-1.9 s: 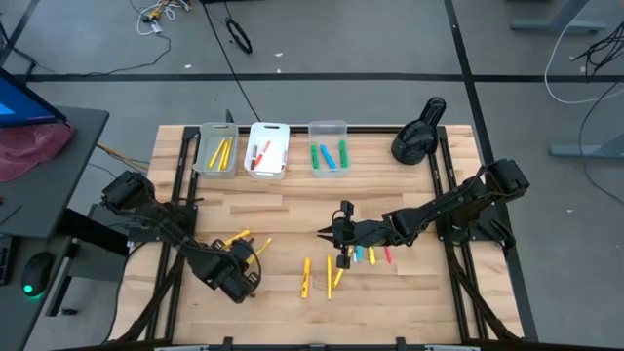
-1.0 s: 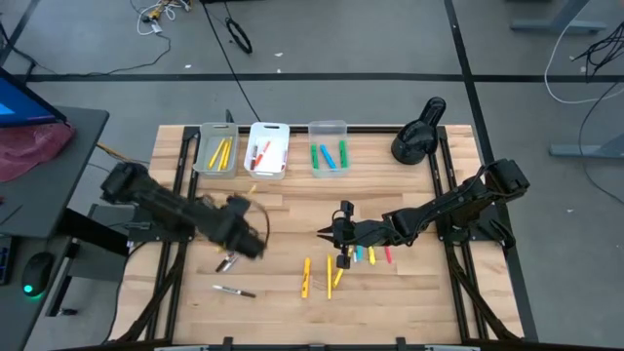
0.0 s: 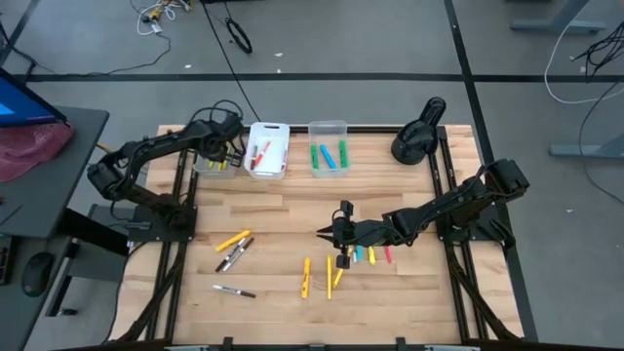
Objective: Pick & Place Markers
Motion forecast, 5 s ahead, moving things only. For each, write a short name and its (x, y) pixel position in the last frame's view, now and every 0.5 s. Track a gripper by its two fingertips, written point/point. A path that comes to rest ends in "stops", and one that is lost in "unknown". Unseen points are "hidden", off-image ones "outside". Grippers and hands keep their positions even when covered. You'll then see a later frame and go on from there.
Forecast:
gray marker with dark cap: (234, 292) (234, 292) (234, 292) (234, 292) (234, 292) (244, 286) (256, 262) (276, 170) (270, 153) hidden (279, 159)
robot's left gripper: (217, 155)/(217, 155) (218, 157)/(218, 158) (214, 152)/(223, 156) (258, 190)/(263, 200) (246, 273)/(242, 286) (241, 285)/(239, 296) (275, 268)/(275, 271) (290, 162)/(292, 163) (273, 146)/(275, 147) (270, 145)/(277, 149) (287, 150)/(293, 157)
robot's right gripper: (317, 235)/(317, 232) (317, 235)/(317, 232) (317, 235)/(317, 232) (317, 239)/(317, 236) (315, 238)/(316, 235) (314, 237)/(314, 234) (315, 237)/(315, 234) (319, 241)/(319, 238) (318, 237)/(319, 234) (320, 238)/(320, 235) (356, 234)/(357, 231)

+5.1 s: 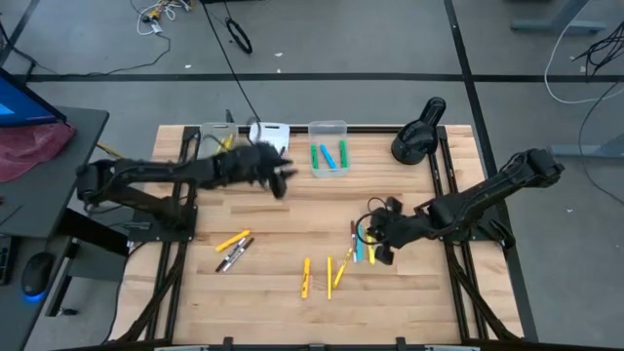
yellow highlighter: (371, 246) (371, 246) (372, 241) (363, 221) (348, 193) (328, 140) (329, 143) (334, 149) (338, 155) stops
light blue highlighter: (359, 243) (359, 243) (357, 243) (350, 244) (340, 246) stops
gray marker with brown cap: (354, 241) (354, 241) (352, 241) (344, 243) (332, 247) stops
robot's left gripper: (293, 162)/(298, 171) (304, 192)/(309, 203) (307, 190)/(312, 200) (307, 190)/(312, 200) (307, 190)/(312, 200) (299, 186)/(304, 196) (297, 186)/(303, 197) (297, 186)/(303, 197) (298, 187)/(303, 198) stops
robot's right gripper: (367, 233)/(367, 230) (366, 245)/(371, 237) (365, 244)/(371, 237) (363, 244)/(365, 242) (343, 194)/(345, 192) (324, 143)/(326, 142) (325, 146)/(328, 144) (330, 148)/(334, 147) (331, 153)/(336, 151) (325, 150)/(332, 145) (349, 222)/(351, 214)

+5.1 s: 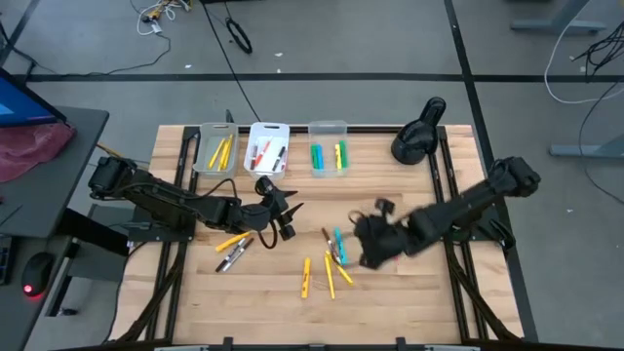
pink pen: (386, 242) (386, 242) (384, 241) (373, 240) (354, 238) (344, 234) (337, 230) (332, 227) (331, 225) (296, 202) (254, 172)
robot's left gripper: (298, 192)/(303, 203) (297, 188)/(303, 199) (300, 189)/(306, 200) (309, 202)/(312, 214) (319, 207)/(320, 220) (322, 218)/(318, 238) (319, 211)/(316, 234) (320, 207)/(317, 230) (321, 213)/(319, 225) (315, 213)/(315, 218) (257, 145)/(261, 148)
robot's right gripper: (357, 233)/(359, 226) (383, 251)/(392, 240) (384, 244)/(388, 238) (379, 240)/(379, 240) (344, 241)/(344, 239) (337, 230)/(337, 229) (328, 227)/(328, 226) (328, 226)/(328, 225) (327, 226)/(327, 224) (330, 228)/(329, 217) (330, 218)/(331, 209)

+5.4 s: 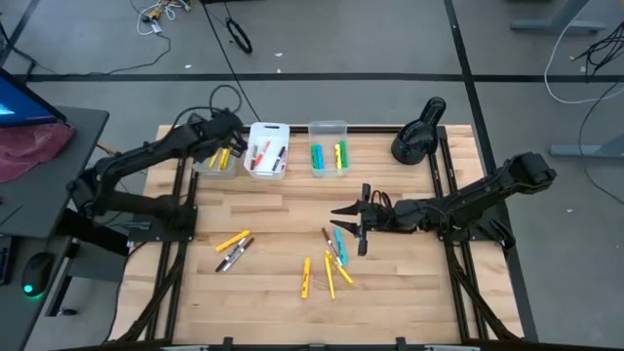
pink pen: (219, 148) (215, 153) (214, 156) (213, 156) (210, 156) stops
robot's left gripper: (221, 129)/(225, 131) (216, 134)/(220, 136) (219, 144)/(223, 146) (213, 134)/(225, 141) (259, 157)/(268, 167) (259, 240)/(262, 251) (242, 263)/(247, 271) (251, 259)/(252, 271) (245, 243)/(249, 256) (248, 246)/(253, 258) (261, 253)/(262, 256)

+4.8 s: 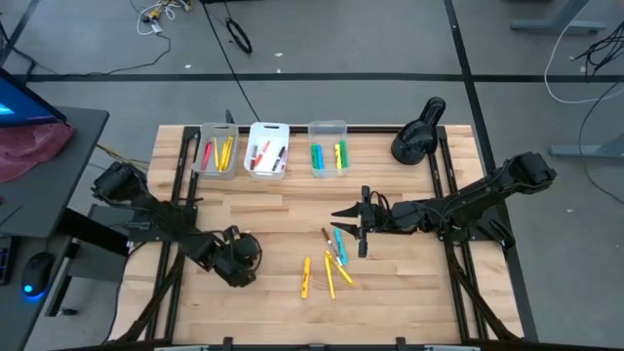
light blue highlighter: (340, 246) (340, 246) (340, 246) (340, 246) (340, 246) (340, 246) (340, 246) (341, 245) (346, 241) (348, 224) (336, 172)
robot's left gripper: (256, 252)/(258, 258) (281, 242)/(282, 244) (291, 153)/(293, 155) (277, 138)/(279, 139) (273, 139)/(277, 141) (273, 133)/(281, 137) (287, 143)/(294, 150) (297, 191)/(302, 198) stops
robot's right gripper: (331, 223)/(331, 215) (331, 223)/(331, 215) (331, 223)/(331, 215) (330, 216)/(331, 208) (330, 216)/(331, 208) (330, 217)/(331, 209) (336, 222)/(338, 213) (338, 248)/(342, 233) (343, 242)/(346, 232) (344, 221)/(345, 219) (326, 150)/(328, 149)

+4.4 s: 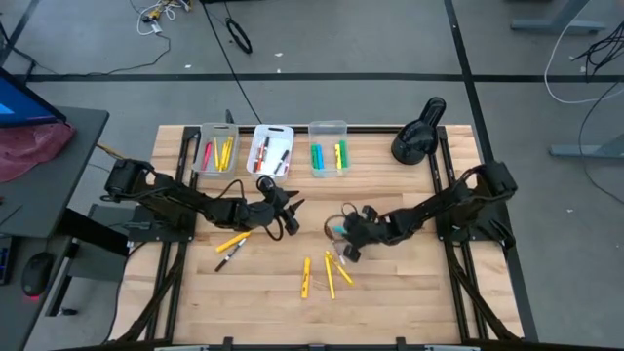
light blue highlighter: (350, 234) (339, 182) (330, 142) (331, 150) stops
gray marker with black cap: (231, 254) (231, 254) (231, 254) (231, 254) (231, 254) (231, 254) (231, 254) (231, 254) (234, 255) (247, 255) (268, 232)
robot's left gripper: (300, 192)/(305, 199) (299, 190)/(304, 197) (299, 190)/(304, 198) (299, 190)/(304, 198) (300, 196)/(305, 204) (280, 235)/(281, 243) (232, 264)/(234, 268) (217, 260)/(224, 269) (225, 258)/(230, 266) (231, 264)/(233, 266) (264, 241)/(265, 243)
robot's right gripper: (346, 231)/(347, 229) (326, 160)/(328, 159) (325, 145)/(327, 144) (323, 150)/(328, 149) (317, 143)/(325, 138) (335, 199)/(340, 187) (351, 238)/(353, 228) (349, 237)/(352, 226) stops

